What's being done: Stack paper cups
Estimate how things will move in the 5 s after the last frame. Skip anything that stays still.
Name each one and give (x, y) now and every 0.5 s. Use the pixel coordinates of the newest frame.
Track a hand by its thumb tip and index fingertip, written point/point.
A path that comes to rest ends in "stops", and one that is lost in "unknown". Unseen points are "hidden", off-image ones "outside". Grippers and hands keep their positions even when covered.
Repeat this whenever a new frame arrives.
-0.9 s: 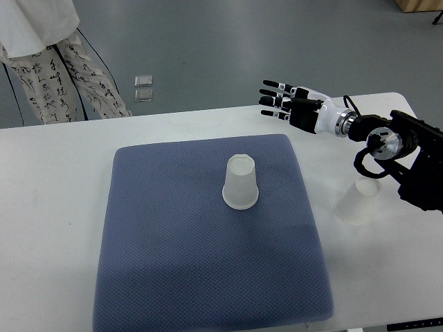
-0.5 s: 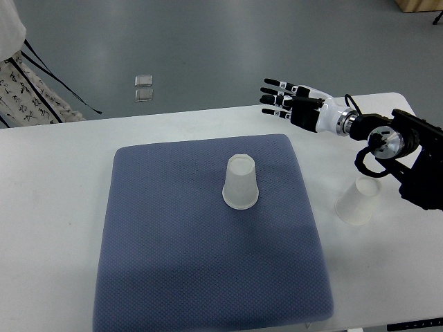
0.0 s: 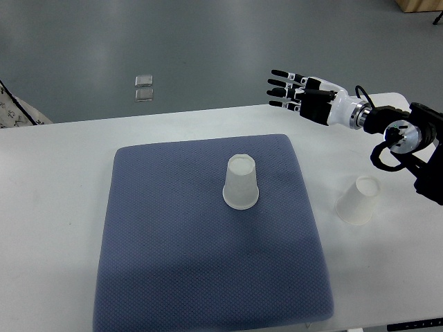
white paper cup: (358, 201) (358, 201) (358, 201) (358, 201) (358, 201) (356, 196) (354, 191) (318, 147) (262, 133) (246, 145) (243, 163)
black and white robot hand: (280, 93)/(269, 103) (316, 96)/(302, 97) (344, 137)/(345, 107) (377, 186)/(343, 145) (377, 210)/(341, 170) (371, 203)/(342, 173) (365, 196)/(343, 175) (330, 151)/(306, 133) (275, 136)/(249, 118) (259, 146)/(232, 129) (260, 154)/(222, 124)

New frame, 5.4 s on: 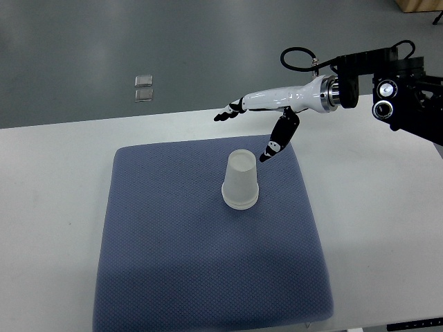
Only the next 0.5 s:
black and white robot hand: (260, 160)/(215, 120) (263, 135)/(242, 125)

